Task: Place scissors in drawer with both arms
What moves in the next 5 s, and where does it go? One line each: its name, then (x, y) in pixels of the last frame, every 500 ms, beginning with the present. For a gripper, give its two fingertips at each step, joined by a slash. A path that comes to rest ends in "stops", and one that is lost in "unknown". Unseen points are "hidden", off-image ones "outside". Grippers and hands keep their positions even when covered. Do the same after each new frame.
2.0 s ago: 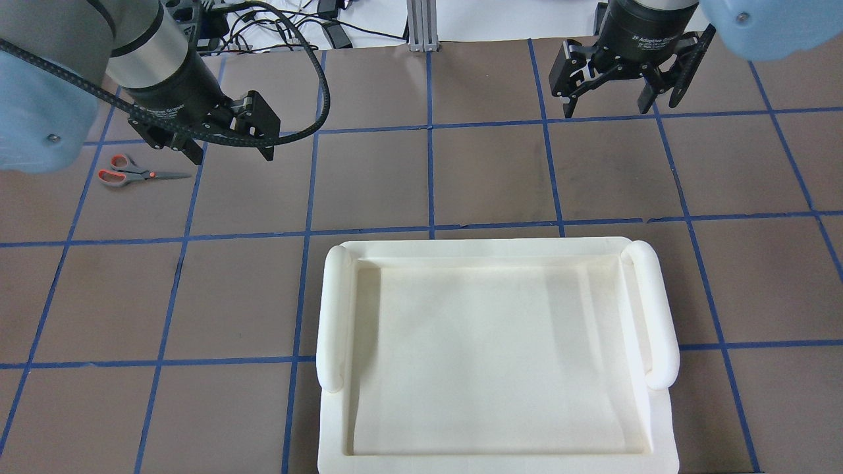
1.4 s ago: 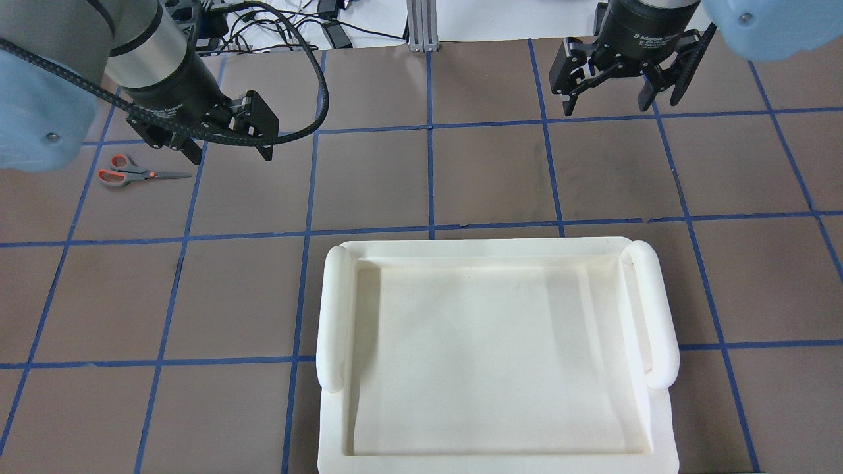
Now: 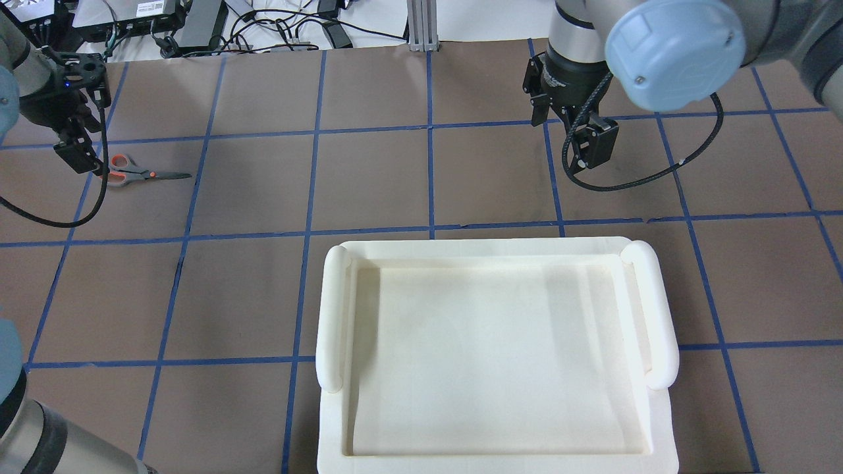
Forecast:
robot's left gripper: (102, 134)/(108, 173) (120, 134)/(107, 173) (135, 135)/(123, 173) (143, 154)/(126, 190) (142, 165)/(127, 200) (141, 171)/(130, 201) (140, 169)/(129, 196) stops
robot's right gripper: (542, 125)/(577, 169) (504, 154)/(523, 199) (475, 183)/(487, 226) (462, 200)/(469, 241) (462, 214)/(468, 253) (467, 225)/(471, 263) (469, 233)/(473, 270) (468, 236)/(472, 272) (468, 240)/(471, 275) (468, 242)/(471, 277) (464, 232)/(468, 267)

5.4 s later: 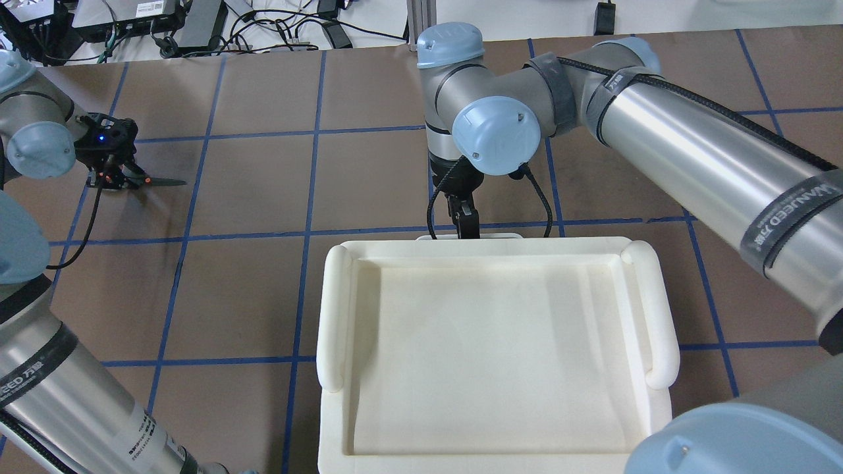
orange-handled scissors: (136, 178) (137, 177) (140, 165) (144, 156) (148, 148) (152, 139) (155, 134) (158, 131) stops
wooden drawer with white handle: (470, 275) (470, 268) (469, 257) (468, 246) (467, 234) (467, 223) (473, 213) (477, 207) stops
robot's left gripper: (144, 176)/(139, 189) (144, 175)/(140, 188) (147, 162)/(141, 175) (151, 152)/(145, 165) (154, 142)/(148, 156) (161, 136)/(155, 150) (165, 131)/(158, 146) (166, 127)/(160, 142) stops
robot's right gripper: (458, 217)/(468, 254) (455, 208)/(470, 245) (451, 197)/(468, 233) (447, 182)/(466, 218) (446, 171)/(465, 207) (443, 161)/(462, 196) (451, 152)/(470, 187) (457, 147)/(476, 181) (455, 144)/(474, 177) (457, 142)/(476, 175) (458, 136)/(478, 171)

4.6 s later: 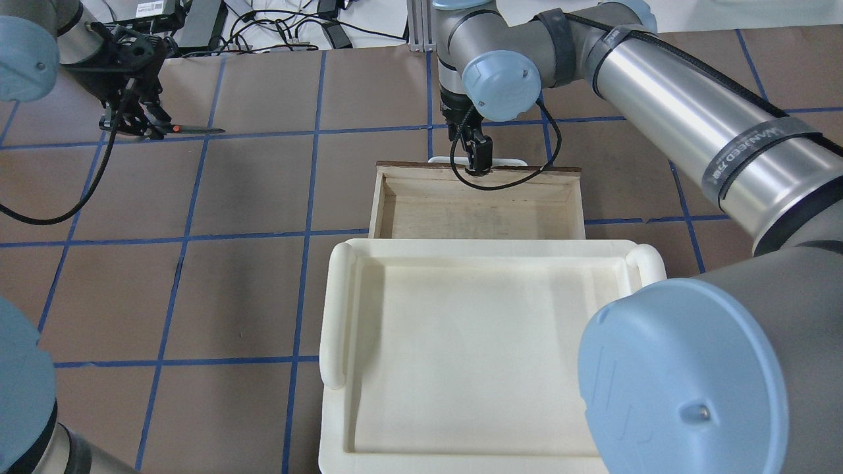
orange-handled scissors: (159, 128) (159, 127) (159, 128) (159, 128) (165, 127) (171, 126) (243, 132) (315, 155) (386, 180) (413, 195) (434, 210)
robot's left gripper: (168, 124)/(162, 139) (168, 123)/(162, 138) (168, 124)/(162, 139) (169, 124)/(163, 139) (170, 125)/(164, 140) (181, 123)/(175, 138) (250, 126)/(244, 143) (344, 151)/(342, 168) (394, 177)/(396, 194) (431, 194)/(434, 211) (447, 208)/(449, 224)
robot's right gripper: (458, 140)/(477, 174) (458, 136)/(477, 171) (456, 141)/(475, 177) (459, 134)/(478, 171) (483, 108)/(512, 144) (543, 74)/(595, 99) (589, 55)/(656, 70) (654, 57)/(731, 69) (630, 68)/(705, 79) (621, 83)/(694, 92) (622, 93)/(696, 99)

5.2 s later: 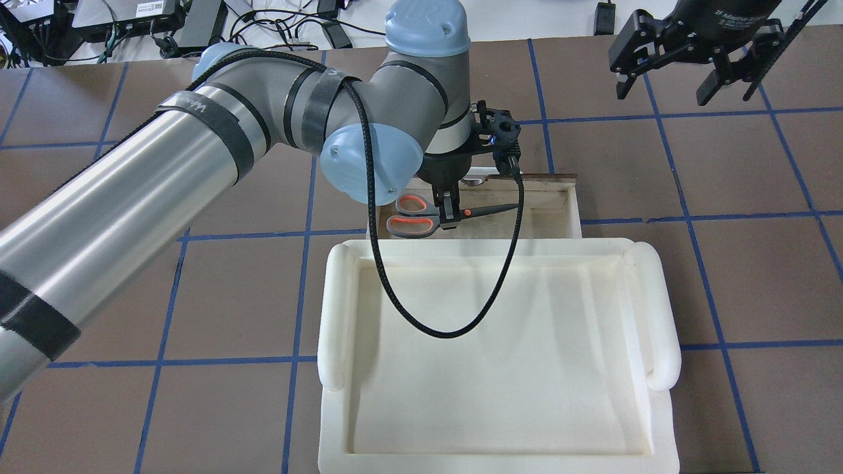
orange-handled scissors: (441, 215) (444, 225) (448, 230) (454, 234) stops
robot's left gripper: (448, 211)/(450, 228) (452, 221)/(454, 238) (453, 229)/(455, 245) (458, 232)/(460, 249) (460, 236)/(462, 253) (459, 224)/(464, 261) (455, 189)/(463, 237) (389, 137)/(409, 184) (278, 120)/(323, 148) (193, 133)/(257, 141) (189, 164)/(258, 159)
robot's right gripper: (622, 93)/(696, 99) (619, 102)/(693, 107) (604, 119)/(678, 121) (601, 120)/(675, 122) (601, 120)/(675, 122) (601, 122)/(675, 125) (595, 125)/(669, 129) stops

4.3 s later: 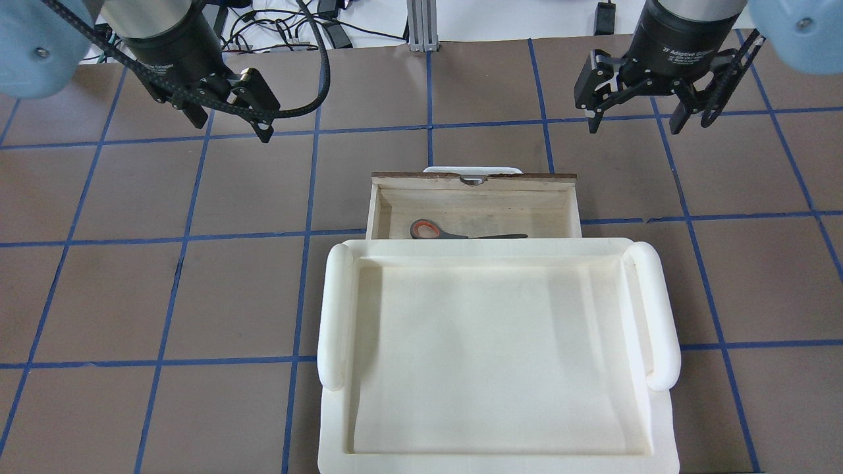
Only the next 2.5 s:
robot's left gripper: (212, 126)/(272, 139) (189, 155)/(257, 155) (189, 170)/(259, 164) stops

